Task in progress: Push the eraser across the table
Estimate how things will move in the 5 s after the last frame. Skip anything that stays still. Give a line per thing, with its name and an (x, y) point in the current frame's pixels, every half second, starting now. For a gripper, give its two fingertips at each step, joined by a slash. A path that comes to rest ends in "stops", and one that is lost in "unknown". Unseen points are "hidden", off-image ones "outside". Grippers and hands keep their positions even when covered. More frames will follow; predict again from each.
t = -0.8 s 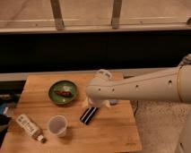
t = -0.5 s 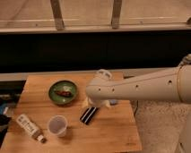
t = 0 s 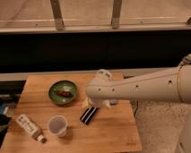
black eraser with white stripes: (90, 113) (90, 113) (90, 113) (90, 113) (90, 113) (90, 113) (90, 113) (88, 113) (86, 113) (81, 112) (68, 109)
robot's right gripper: (85, 108)/(106, 107) (85, 108)/(106, 107) (88, 108)/(103, 107) (94, 107)/(97, 107) (98, 105)/(99, 105) (101, 109)/(102, 109) (102, 113)/(103, 113) (99, 116)/(101, 116) (97, 116)/(98, 116) (88, 115)/(90, 115) (75, 114)/(76, 114)

